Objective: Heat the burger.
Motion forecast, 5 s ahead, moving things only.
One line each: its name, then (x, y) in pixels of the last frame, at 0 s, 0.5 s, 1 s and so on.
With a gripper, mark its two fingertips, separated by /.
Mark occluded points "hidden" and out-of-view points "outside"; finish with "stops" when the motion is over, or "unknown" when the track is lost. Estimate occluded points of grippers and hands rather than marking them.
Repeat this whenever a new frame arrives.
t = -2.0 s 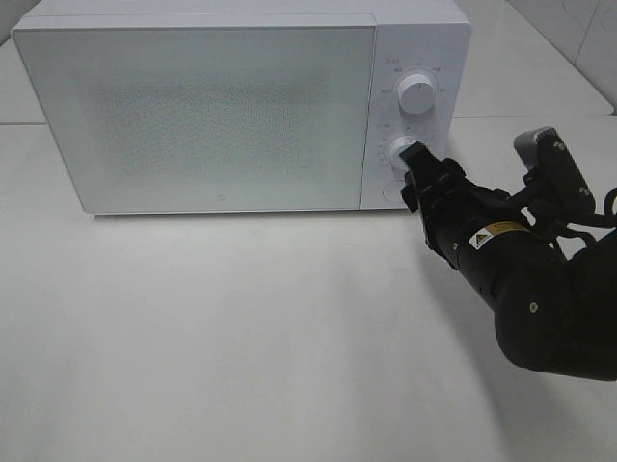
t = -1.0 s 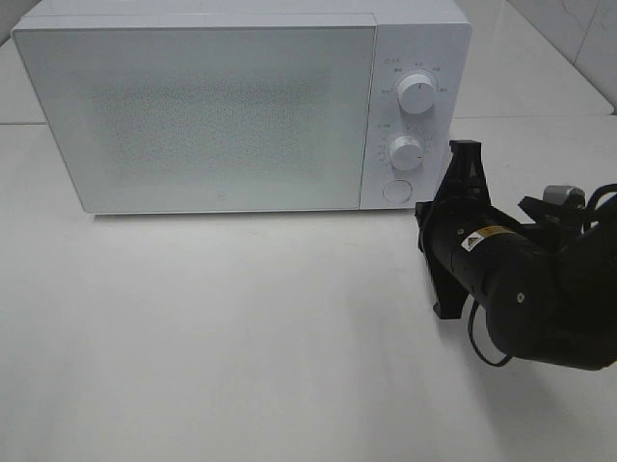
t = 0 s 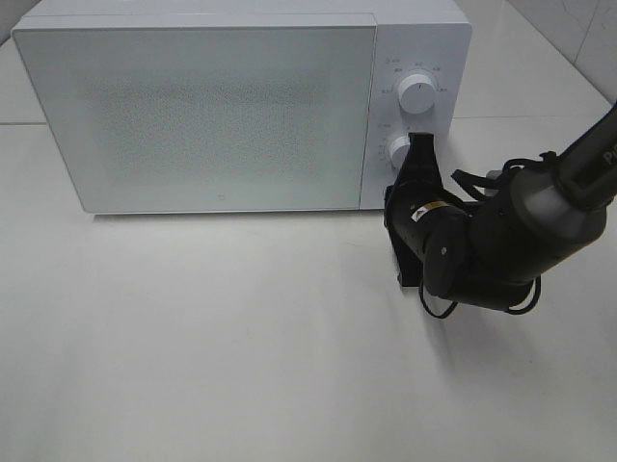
white microwave door: (204, 119) (204, 119) (204, 119) (201, 130) (168, 169) (126, 204) stops
right gripper: (392, 188)/(391, 193) (394, 188)/(393, 194) (395, 188)/(394, 194) (393, 187)/(392, 193) (392, 187)/(391, 193) (391, 187)/(390, 193) (393, 182)/(392, 188) (389, 191)/(390, 199) (390, 218)/(394, 224) (414, 244)/(419, 250) (439, 235)/(453, 244)

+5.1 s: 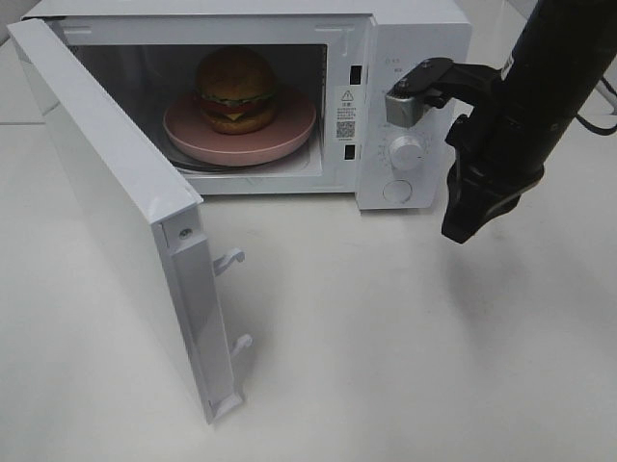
right gripper: (444, 232)/(460, 242) (441, 219)/(447, 231) (407, 213)/(403, 229) (376, 202)/(363, 224) (336, 173)/(329, 200) (305, 164)/(300, 193) (277, 158)/(273, 190) (261, 155)/(258, 189) (255, 155)/(251, 189) (255, 158)/(252, 180) (255, 162)/(253, 177)

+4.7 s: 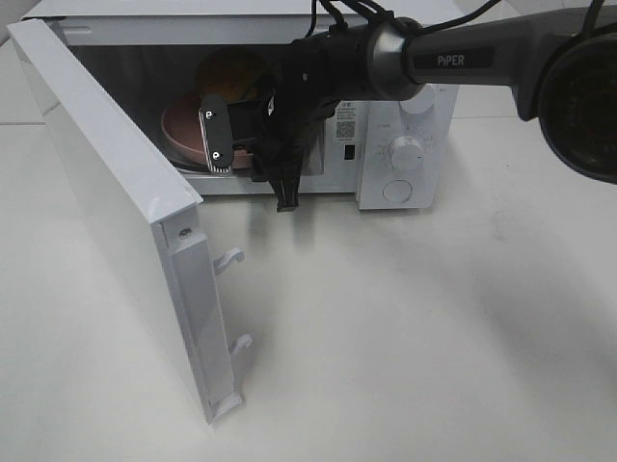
pink plate: (237, 127) (239, 131) (241, 134) (239, 142) (232, 128) (231, 137) (234, 150) (262, 164) (297, 159) (341, 168) (425, 194)
burger: (235, 92) (237, 95) (239, 99) (237, 106) (231, 90) (229, 99) (231, 111) (260, 123) (297, 113) (341, 114) (417, 133)
right gripper: (255, 160)/(253, 176) (255, 163)/(253, 177) (255, 166)/(253, 178) (259, 173)/(257, 185) (258, 159)/(256, 170) (269, 167)/(268, 179) (282, 177)/(281, 190) (313, 191)/(313, 204) (355, 191)/(356, 206) (405, 214)/(415, 238) (485, 252)/(495, 277)

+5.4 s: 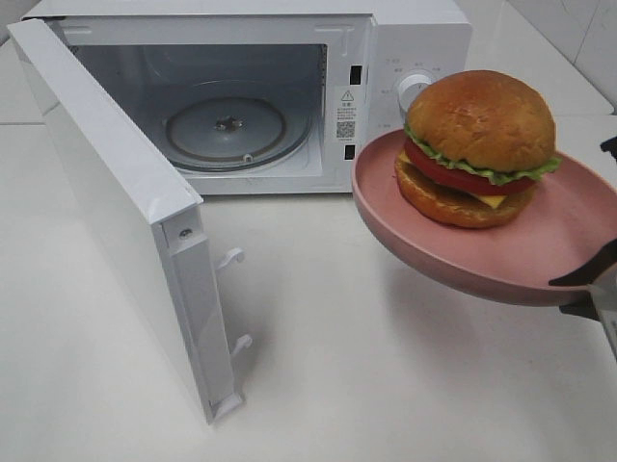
pink plate: (492, 214) (584, 210) (614, 207) hidden hidden hidden hidden hidden (615, 329) stops
burger: (478, 149) (567, 148) (610, 147) hidden hidden hidden hidden hidden hidden hidden hidden
right gripper: (550, 282)/(560, 309) outside outside outside outside (615, 348)/(615, 368) (615, 351)/(615, 371) (614, 344)/(612, 364) (608, 326)/(598, 346) (574, 295)/(572, 320) (527, 260)/(541, 292)

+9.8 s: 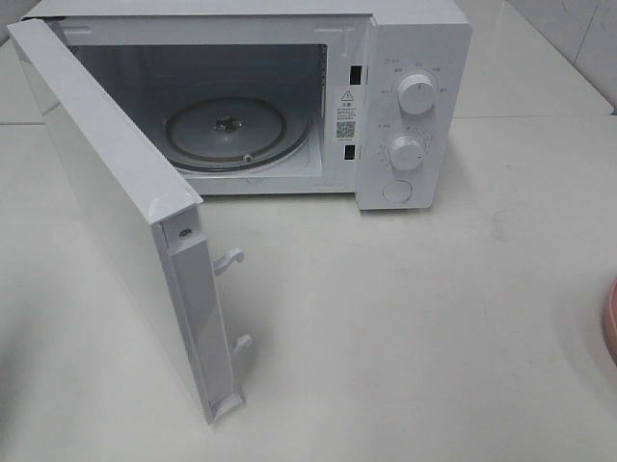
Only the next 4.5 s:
white microwave door: (126, 204) (126, 204) (138, 197) (149, 190) (174, 164) (198, 138) (200, 131) (203, 125) (204, 119) (204, 119)
left gripper: outside outside outside (109, 170)/(117, 218) (161, 154)/(177, 193) (221, 138)/(245, 166) (255, 132)/(280, 155) (289, 127)/(314, 144) (317, 132)/(338, 151) (322, 178)/(319, 226)

